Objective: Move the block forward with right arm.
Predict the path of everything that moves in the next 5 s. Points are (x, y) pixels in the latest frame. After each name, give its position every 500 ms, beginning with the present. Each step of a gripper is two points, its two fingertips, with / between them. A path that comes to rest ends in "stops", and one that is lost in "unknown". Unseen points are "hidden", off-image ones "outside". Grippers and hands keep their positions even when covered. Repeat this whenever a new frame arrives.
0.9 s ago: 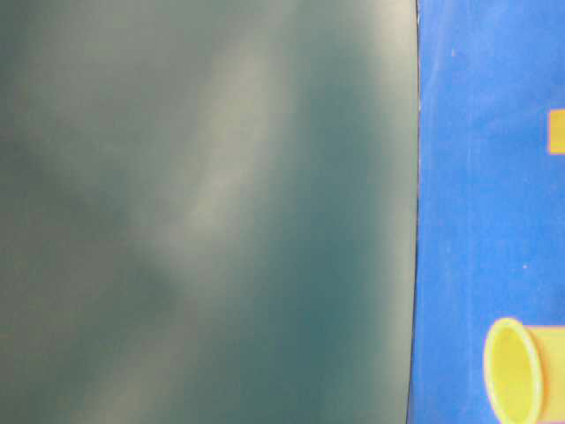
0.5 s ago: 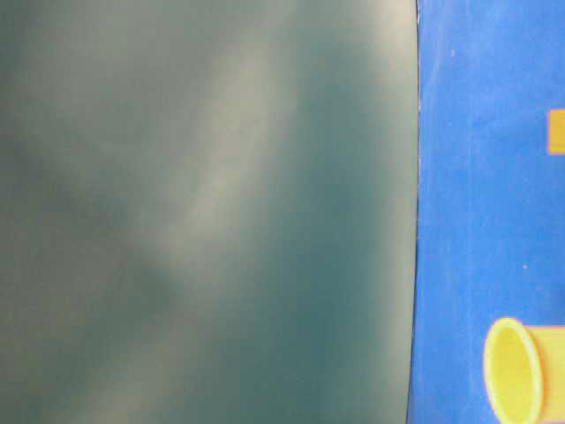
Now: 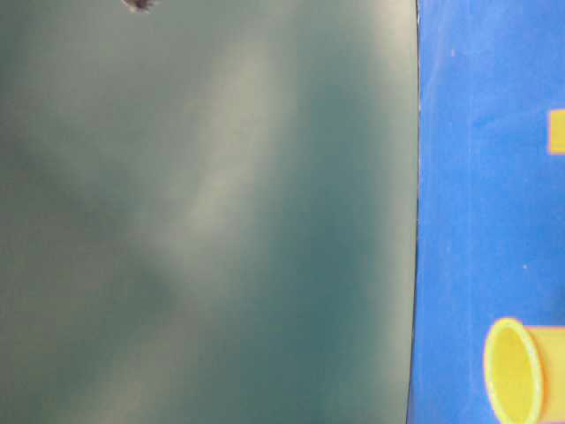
orange block: (560, 132) (560, 132) (560, 132) (560, 132) (560, 132) (560, 132) (509, 109) (445, 79) (359, 58) (281, 63) (226, 67)
black robot gripper: outside outside (413, 96)/(388, 110) (511, 94)/(475, 112) (559, 112)/(537, 130) (563, 130)/(561, 145) (521, 111)/(512, 128) (464, 82)/(444, 102) (380, 60)/(351, 85) (301, 63)/(273, 94) (245, 67)/(222, 109)

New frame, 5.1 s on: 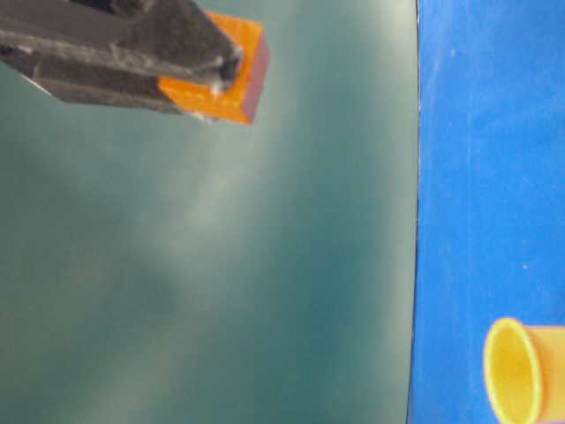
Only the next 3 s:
orange block: (215, 67) (212, 30) (210, 0) hidden hidden hidden hidden
black robot gripper: (235, 68)/(213, 112) (231, 30)/(210, 58) (228, 0)/(208, 14) outside outside outside outside

